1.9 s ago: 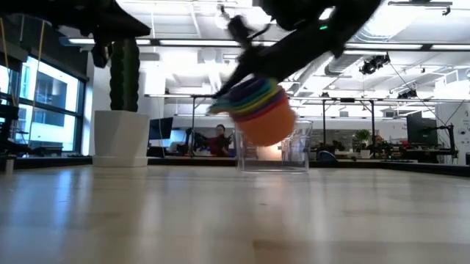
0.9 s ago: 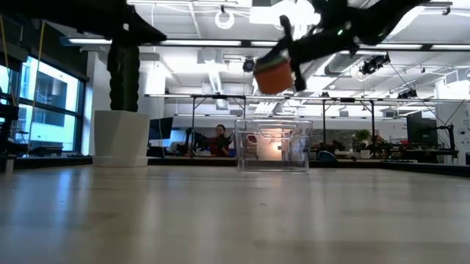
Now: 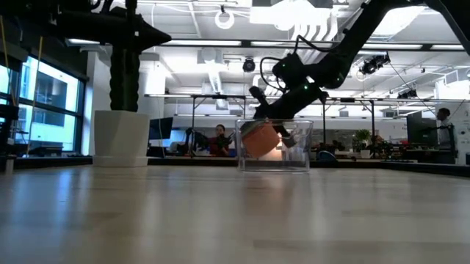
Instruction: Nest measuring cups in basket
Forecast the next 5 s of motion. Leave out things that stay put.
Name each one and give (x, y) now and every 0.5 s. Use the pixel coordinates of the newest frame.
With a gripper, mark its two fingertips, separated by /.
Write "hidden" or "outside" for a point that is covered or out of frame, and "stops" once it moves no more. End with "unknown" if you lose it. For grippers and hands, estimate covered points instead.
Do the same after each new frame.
nested colorful measuring cups: (259, 139) (266, 146) (267, 150) (270, 150) (274, 150) (279, 150) (283, 152) stops
clear plastic basket: (275, 145) (281, 145) (284, 145) (288, 146) (291, 146) (295, 146) (298, 146) stops
robot's right gripper: (245, 133)/(247, 137) (252, 142)/(257, 148) (256, 145)/(261, 151) (259, 145)/(266, 152) (261, 146)/(268, 154) (264, 149)/(275, 159) (265, 150)/(283, 165) (272, 144)/(291, 157) (272, 128)/(290, 141) (256, 63)/(266, 85) (253, 69)/(264, 88)

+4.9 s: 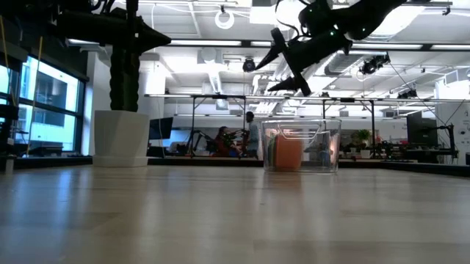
robot's left gripper: (171, 40)/(171, 40) (171, 41)/(171, 41) (190, 48)/(190, 48) (228, 63)/(228, 63) (234, 102)/(234, 102) (248, 139)/(248, 139) (256, 145)/(256, 145) stops
robot's right gripper: (253, 69)/(265, 89) (256, 75)/(260, 82) (262, 87)/(262, 87) (312, 116)/(312, 116) (283, 104)/(283, 104) (288, 126)/(288, 126) (310, 148)/(310, 148) (303, 157)/(303, 157) (307, 146)/(307, 146) (264, 128)/(264, 128) (263, 136)/(263, 136)

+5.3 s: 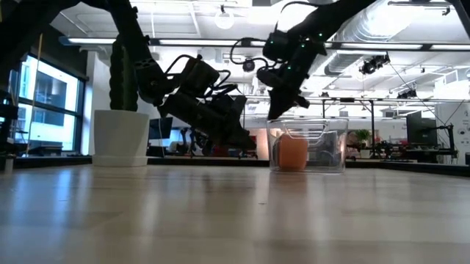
nested colorful measuring cups: (291, 153) (292, 153) (292, 153) (292, 153) (292, 153) (287, 153) stops
robot's left gripper: (256, 146)/(256, 146) (256, 146)/(256, 146) (256, 146)/(256, 146) (256, 146)/(256, 146) (256, 143)/(256, 143) (258, 144)/(258, 144) (258, 145)/(258, 145) (268, 143)/(268, 143) (263, 138)/(263, 138) (235, 72)/(235, 72) (201, 54)/(201, 54)
robot's right gripper: (268, 124)/(268, 124) (276, 136)/(276, 136) (278, 137)/(278, 137) (278, 129)/(278, 129) (322, 143)/(322, 143) (306, 158)/(306, 158) (292, 158)/(292, 158) (292, 160)/(292, 160) (288, 143)/(288, 143) (283, 93)/(283, 93) (291, 102)/(293, 105)

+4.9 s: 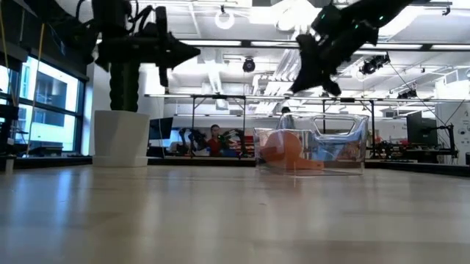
clear plastic basket: (311, 144) (306, 144) (299, 145) stops
robot's left gripper: (201, 49)/(201, 49) (205, 67)/(205, 67) (204, 63)/(204, 63) (203, 65)/(203, 65) (204, 43)/(204, 43) (157, 19)/(157, 19) (136, 53)/(136, 53) (137, 55)/(137, 55) (129, 78)/(129, 78) (125, 66)/(125, 66) (125, 66)/(125, 66)
robot's right gripper: (290, 87)/(291, 89) (284, 143)/(285, 143) (283, 84)/(283, 84) (331, 86)/(331, 86) (319, 75)/(319, 75) (314, 73)/(314, 73) (318, 62)/(318, 62) (348, 29)/(348, 29) (358, 57)/(358, 57) (374, 83)/(374, 83) (366, 70)/(366, 70)

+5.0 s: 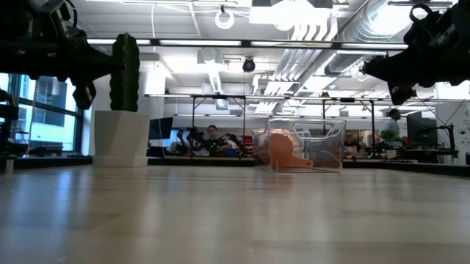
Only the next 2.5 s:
robot's right gripper: (366, 70)/(366, 70) (366, 71)/(366, 71) (367, 56)/(367, 56) stops

